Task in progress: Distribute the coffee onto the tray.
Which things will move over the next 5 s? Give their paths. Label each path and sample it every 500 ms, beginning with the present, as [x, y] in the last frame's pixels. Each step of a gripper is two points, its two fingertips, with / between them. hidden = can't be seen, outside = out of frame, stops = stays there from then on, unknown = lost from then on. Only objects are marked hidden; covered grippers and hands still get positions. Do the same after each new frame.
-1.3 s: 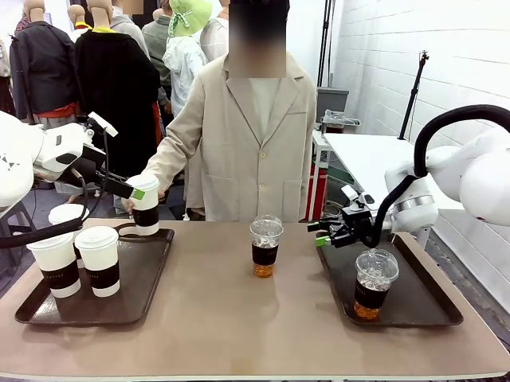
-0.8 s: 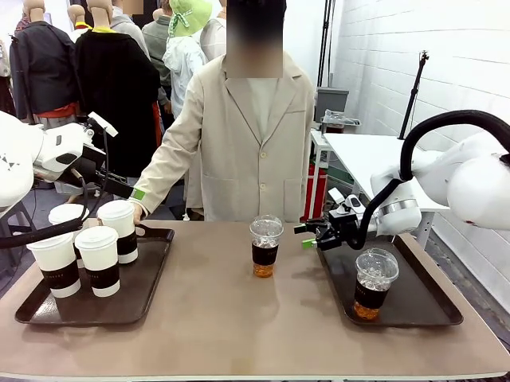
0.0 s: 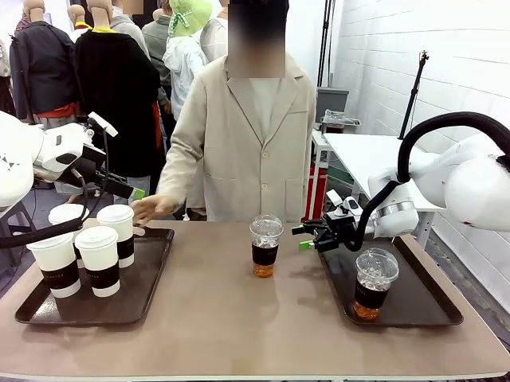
clear iced coffee cup: [265, 245] [265, 245] [265, 245] [265, 245] [265, 245] [265, 245] [265, 245] [266, 245] [269, 241] [294, 219] [328, 213]
robot's right gripper: [292, 233]/[300, 246] [287, 235]/[293, 249] [280, 236]/[285, 251] [274, 238]/[280, 254] [272, 239]/[279, 254] [265, 241]/[273, 256] [259, 242]/[267, 257] [257, 243]/[264, 255] [260, 241]/[266, 252] [282, 214]/[288, 225] [324, 210]/[330, 221]

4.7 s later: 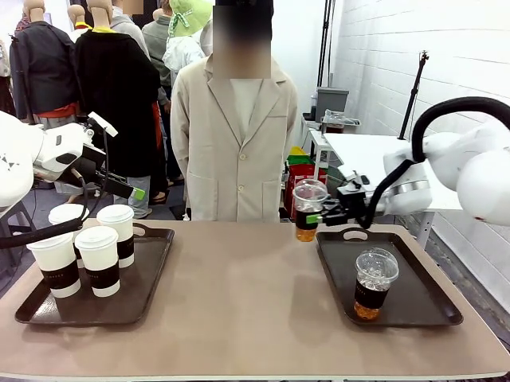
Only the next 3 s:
clear iced coffee cup: [308, 209] [342, 216] [353, 232] [351, 240] [350, 246] stops
robot's right gripper: [299, 209]/[305, 219] [334, 216]/[340, 227] [345, 231]/[351, 243] [344, 238]/[349, 250] [341, 243]/[347, 256] [343, 240]/[349, 255] [352, 243]/[359, 257]

